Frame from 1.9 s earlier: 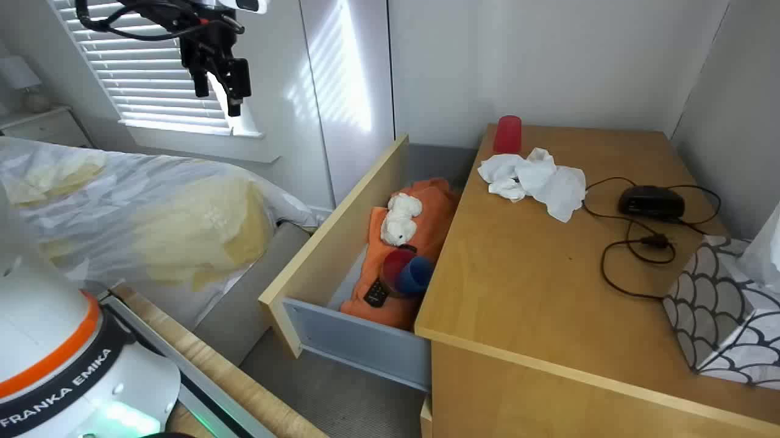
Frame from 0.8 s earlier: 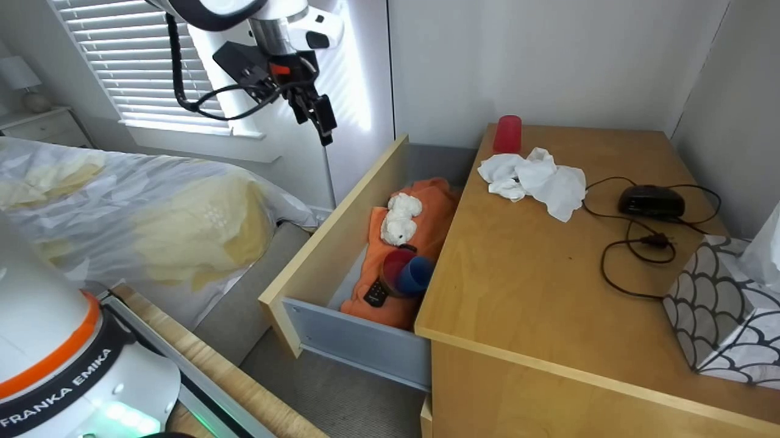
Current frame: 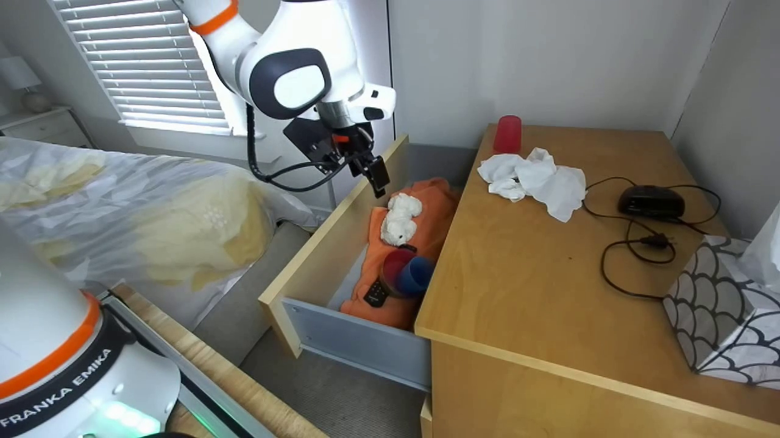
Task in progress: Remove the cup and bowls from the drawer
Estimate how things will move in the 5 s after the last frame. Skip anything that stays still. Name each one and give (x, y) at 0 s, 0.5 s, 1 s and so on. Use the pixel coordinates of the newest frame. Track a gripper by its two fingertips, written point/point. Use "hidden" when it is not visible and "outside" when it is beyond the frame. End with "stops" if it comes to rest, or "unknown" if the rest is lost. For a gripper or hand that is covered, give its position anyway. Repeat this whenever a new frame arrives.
blue plastic cup: (414, 276) (414, 276) (414, 276) (414, 276) (414, 276) (414, 276) (415, 274) (416, 270) (410, 259) (404, 241) (409, 208)
red bowl: (402, 271) (402, 271) (402, 271) (402, 271) (402, 271) (402, 271) (402, 270) (404, 269) (400, 263) (396, 250) (400, 218)
green bowl: (400, 279) (400, 279) (400, 279) (400, 279) (400, 279) (400, 279) (400, 277) (402, 276) (399, 270) (396, 258) (401, 226)
gripper: (379, 194)/(357, 175) (384, 197)/(361, 178) (397, 207)/(373, 189) (403, 230)/(377, 213) (404, 248)/(378, 231) (398, 258)/(377, 243) (394, 257)/(388, 253) (391, 258)/(389, 257) (388, 258)/(387, 258) (378, 245)/(377, 244) (370, 204)/(368, 204)

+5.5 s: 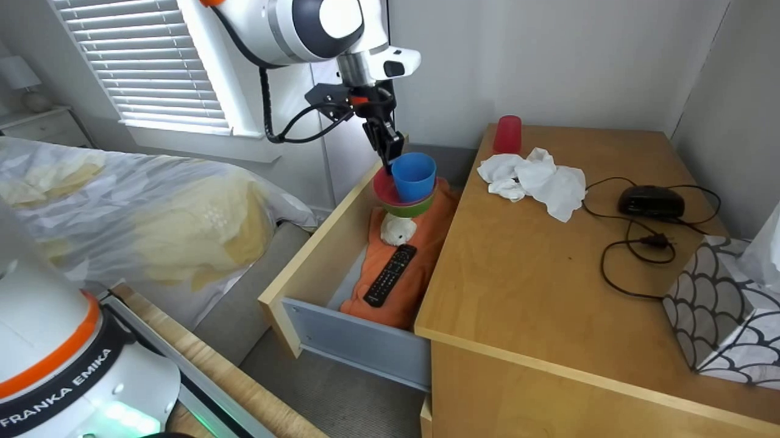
blue plastic cup: (413, 176) (437, 178) (460, 179) (488, 196) (527, 193) (558, 199) (566, 211) stops
red bowl: (403, 187) (430, 185) (457, 183) (481, 204) (517, 204) (544, 210) (551, 221) stops
green bowl: (406, 196) (432, 194) (457, 192) (481, 215) (516, 215) (543, 221) (550, 231) stops
gripper: (393, 173)/(392, 172) (434, 161)/(433, 160) (447, 165)/(446, 164) (462, 190)/(460, 189) (498, 190)/(496, 189) (516, 202)/(513, 202) (522, 214)/(519, 214) (537, 208)/(516, 205) (550, 186)/(505, 180) (553, 186)/(512, 178) (557, 196)/(526, 187)

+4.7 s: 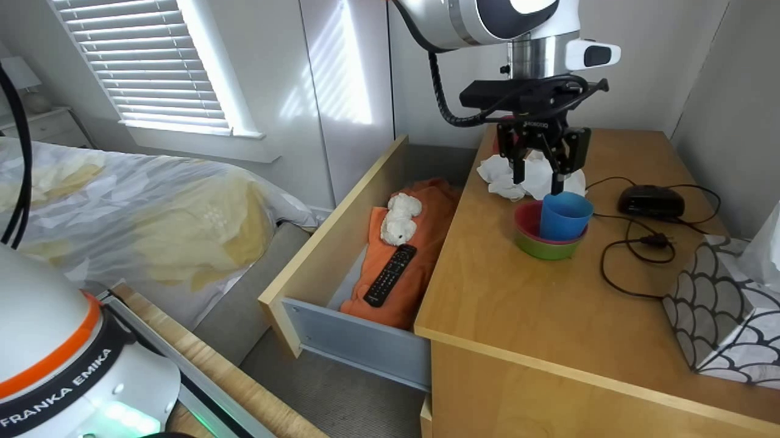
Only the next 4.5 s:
blue plastic cup: (565, 217) (565, 217) (564, 217) (553, 196) (543, 175) (512, 168) (497, 180) (495, 192) (495, 198) (495, 200)
gripper: (557, 193)/(521, 183) (556, 195)/(534, 187) (555, 201)/(543, 197) (551, 192)/(550, 192) (528, 158)/(526, 158) (494, 152)/(492, 152) (480, 164)/(478, 163) (479, 179)/(478, 179) (486, 182)/(476, 180) (500, 162)/(466, 159)

